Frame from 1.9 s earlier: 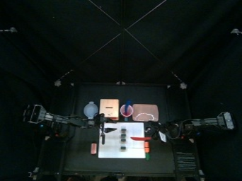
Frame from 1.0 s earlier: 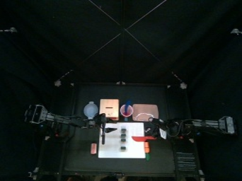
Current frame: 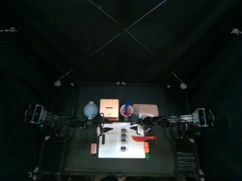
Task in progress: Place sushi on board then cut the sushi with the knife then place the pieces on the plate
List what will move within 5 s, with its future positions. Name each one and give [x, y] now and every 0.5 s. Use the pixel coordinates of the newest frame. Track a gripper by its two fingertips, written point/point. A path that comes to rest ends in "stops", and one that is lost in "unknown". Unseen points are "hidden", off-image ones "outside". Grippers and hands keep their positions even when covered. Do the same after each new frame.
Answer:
dark green sushi piece: [124, 130] [124, 130] [124, 130] [125, 129] [135, 119] [139, 113] stops
robot's right gripper: [132, 130]/[133, 124] [127, 133]/[128, 126] [125, 133]/[126, 126] [126, 133]/[126, 128] [138, 123]/[138, 119] [141, 115]/[143, 111] [139, 115]/[142, 109] [135, 125]/[136, 118] [129, 137]/[130, 129] [126, 139]/[126, 131] [125, 139]/[125, 133]

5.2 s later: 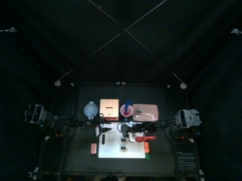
dark green sushi piece: [124, 135] [136, 121] [142, 115] [143, 114] hidden [143, 114] [143, 114] [143, 114] hidden [143, 114] [143, 114]
dark green sushi piece: [123, 140] [123, 140] [123, 140] [123, 140] [123, 140] [123, 140] [123, 140] [126, 137] [138, 121] [149, 114] [151, 114]
robot's right gripper: [126, 138]/[126, 133] [139, 125]/[140, 121] [145, 118]/[147, 114] [144, 118]/[146, 112] [135, 133]/[135, 125] [129, 140]/[129, 132] [126, 146]/[125, 138] [127, 143]/[126, 138] [140, 123]/[142, 118] [151, 117]/[153, 113] [151, 118]/[155, 112]

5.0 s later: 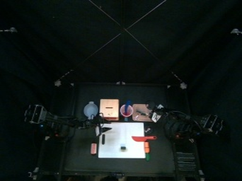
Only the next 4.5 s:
dark green sushi piece: [123, 148] [123, 148] [123, 148] [123, 148] [127, 141] [130, 133] [135, 124] [143, 110] stops
robot's right gripper: [151, 118]/[155, 112] [143, 125]/[145, 117] [134, 142]/[134, 133] [128, 150]/[128, 141] [124, 152]/[124, 143] [125, 149]/[125, 144] [135, 127]/[137, 122] [143, 111]/[146, 107] [145, 112]/[149, 107] [143, 107]/[147, 101]

